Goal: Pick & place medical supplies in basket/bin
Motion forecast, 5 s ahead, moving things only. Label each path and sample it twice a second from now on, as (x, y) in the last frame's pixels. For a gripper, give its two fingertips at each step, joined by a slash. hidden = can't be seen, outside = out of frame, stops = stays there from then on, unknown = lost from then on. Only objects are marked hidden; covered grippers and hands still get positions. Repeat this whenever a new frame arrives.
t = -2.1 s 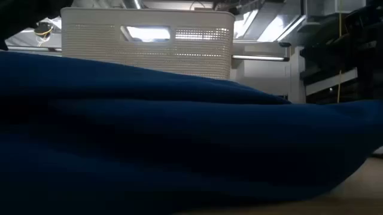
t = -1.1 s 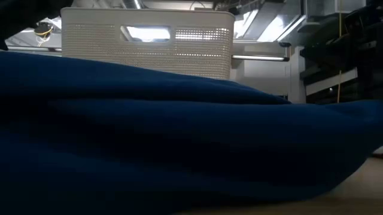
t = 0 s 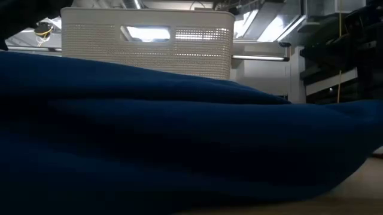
left gripper: (72, 2)/(69, 5) (72, 2)/(69, 5) (72, 2)/(69, 5) (72, 2)/(69, 5) (72, 2)/(69, 5) (73, 1)/(70, 5) (80, 1)/(77, 5) (91, 3)/(87, 7) (101, 8)/(96, 11) (105, 6)/(100, 11) (105, 4)/(101, 10)
right gripper: (300, 51)/(301, 55) (300, 51)/(301, 55) (300, 51)/(301, 55) (300, 51)/(301, 55) (300, 50)/(301, 54) (299, 46)/(301, 50) (300, 41)/(301, 44) (293, 40)/(294, 43) (281, 42)/(283, 45) (289, 56)/(292, 59) (292, 72)/(298, 74)

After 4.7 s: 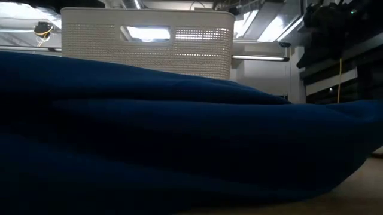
right gripper: (296, 64)/(299, 67) (290, 76)/(296, 79) (284, 88)/(294, 90) (276, 76)/(285, 79) (268, 59)/(274, 62) (260, 42)/(263, 45) (263, 33)/(266, 36) (269, 22)/(272, 26) (272, 18)/(275, 22) stops

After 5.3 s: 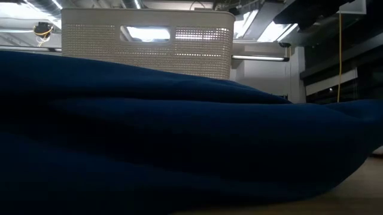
left gripper: outside outside outside outside outside outside outside outside (25, 131)/(3, 137) (25, 140)/(7, 145) (25, 152)/(11, 155)

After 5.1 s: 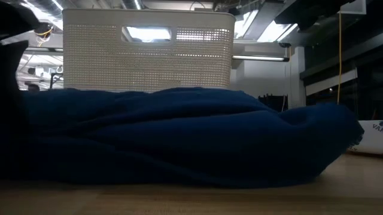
blue cloth garment: (177, 139) (169, 125) (180, 81) (188, 73) (177, 33) hidden hidden (194, 5) (184, 16) (171, 32) (163, 59)
left gripper: (25, 154)/(12, 156) (7, 128)/(0, 131) outside outside outside outside outside outside outside outside outside

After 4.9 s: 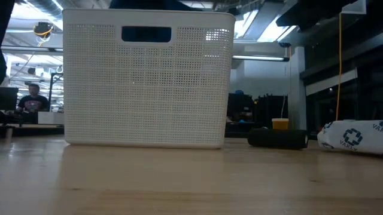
blue cloth garment: (163, 54) (165, 81) (162, 89) (160, 97) (159, 102) (162, 106) (167, 110) stops
left gripper: outside (147, 33)/(153, 33) (145, 49)/(152, 49) (144, 65)/(150, 65) (142, 76)/(152, 76) (151, 78)/(167, 76) (166, 77)/(189, 72) (166, 68)/(191, 63) (157, 41)/(180, 37) (141, 20)/(160, 17) (130, 17)/(147, 13)

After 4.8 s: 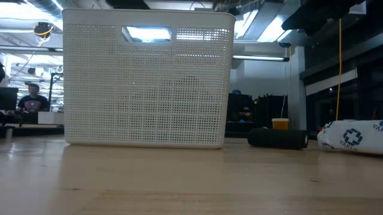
left gripper: (133, 17)/(151, 13) (125, 17)/(141, 12) (117, 17)/(132, 11) (105, 18)/(119, 12) (91, 19)/(103, 15) (86, 19)/(98, 15) (82, 20)/(93, 16) (80, 21)/(91, 16) stops
right gripper: (281, 26)/(284, 30) (276, 32)/(279, 36) (271, 39)/(274, 43) (265, 49)/(268, 52) (268, 59)/(271, 63) (273, 62)/(280, 67) (272, 79)/(282, 84) (272, 96)/(282, 100) (273, 110)/(284, 112) (273, 119)/(285, 120) (272, 123)/(285, 124)

